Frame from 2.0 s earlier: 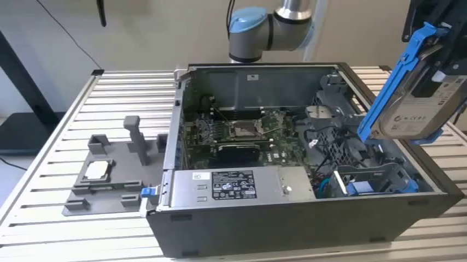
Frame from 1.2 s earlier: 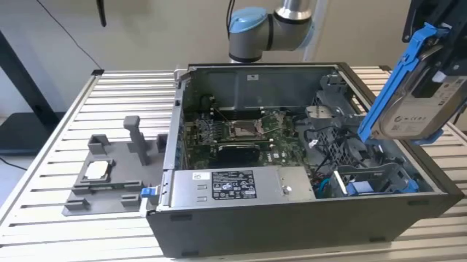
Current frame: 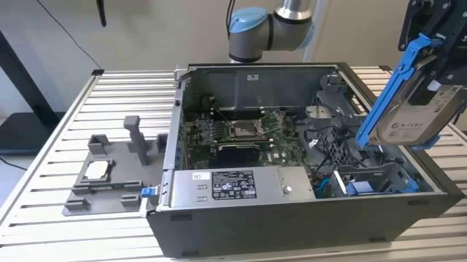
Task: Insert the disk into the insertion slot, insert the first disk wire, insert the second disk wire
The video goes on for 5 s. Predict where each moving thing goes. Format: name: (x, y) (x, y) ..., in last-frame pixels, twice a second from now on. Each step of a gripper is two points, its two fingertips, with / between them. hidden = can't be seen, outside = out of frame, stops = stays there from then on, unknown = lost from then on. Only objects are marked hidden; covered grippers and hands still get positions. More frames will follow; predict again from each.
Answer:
hard disk in blue caddy: (422, 97) (419, 101) (417, 104) (416, 106) (415, 108) (415, 108) (413, 110) (412, 112) (411, 114) (409, 116) (407, 118)
gripper: (405, 92)/(416, 103) (402, 96)/(413, 107) (401, 99)/(411, 110) (399, 101)/(410, 112) (399, 102)/(410, 112) (399, 102)/(409, 113) (397, 104)/(408, 115) (396, 106)/(407, 116) (395, 107)/(405, 118) (393, 109)/(404, 120) (391, 111)/(402, 122)

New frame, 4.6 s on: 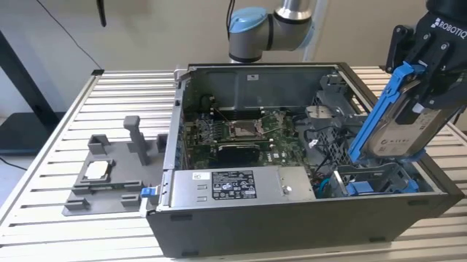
hard disk in blue caddy: (409, 116) (407, 118) (405, 120) (404, 123) (402, 125) (401, 127) (399, 130) (398, 133) (396, 137) (394, 140) (392, 144)
gripper: (393, 110)/(403, 120) (391, 111)/(401, 122) (390, 112)/(400, 123) (388, 115)/(398, 126) (386, 118)/(396, 129) (385, 119)/(395, 130) (384, 122)/(394, 132) (384, 125)/(393, 136) (382, 129)/(391, 140) (380, 132)/(389, 143) (378, 135)/(387, 146)

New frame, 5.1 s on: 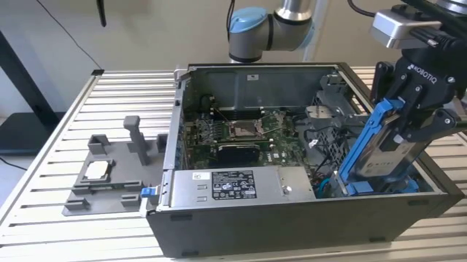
hard disk in blue caddy: (392, 145) (389, 149) (386, 153) (383, 157) (382, 161) stops
gripper: (377, 136)/(386, 147) (375, 140)/(383, 151) (372, 144)/(381, 155) (370, 147)/(378, 158) (370, 147)/(379, 158) (368, 144)/(382, 161) (367, 142)/(383, 162) (366, 139)/(386, 164) (368, 142)/(383, 162) (370, 147)/(379, 158) (370, 146)/(378, 157)

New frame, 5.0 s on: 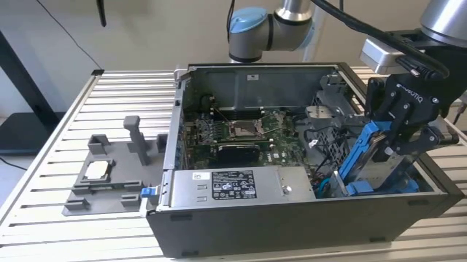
hard disk in blue caddy: (380, 162) (370, 178) (360, 195) stops
gripper: (370, 146)/(378, 157) (370, 146)/(378, 157) (369, 144)/(380, 159) (371, 141)/(382, 156) (373, 138)/(384, 152) (374, 135)/(385, 149) (374, 131)/(385, 145) (375, 127)/(385, 141) (375, 125)/(385, 138) stops

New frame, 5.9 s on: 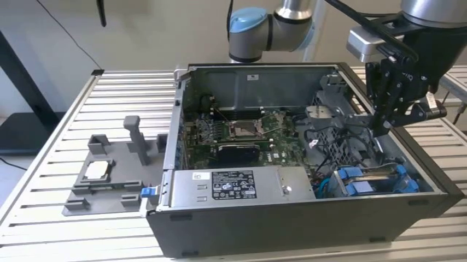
gripper: (376, 128)/(379, 132) (376, 128)/(379, 132) (376, 129)/(380, 133) (377, 131)/(381, 135) (378, 134)/(381, 138) (379, 136)/(382, 141) (379, 139)/(383, 143) (380, 142)/(383, 146) stops

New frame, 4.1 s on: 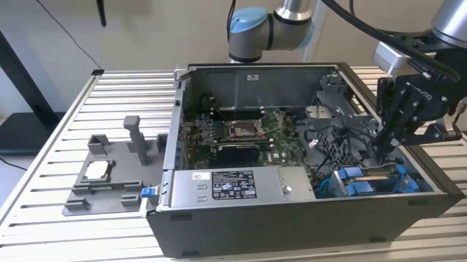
gripper: (380, 144)/(383, 149) (380, 144)/(383, 149) (380, 145)/(383, 149) (379, 146)/(382, 150) (377, 147)/(380, 152) (379, 149)/(382, 153) (381, 150)/(384, 155) (382, 152)/(385, 156) (381, 154)/(384, 158) (380, 156)/(383, 160) (380, 158)/(383, 162)

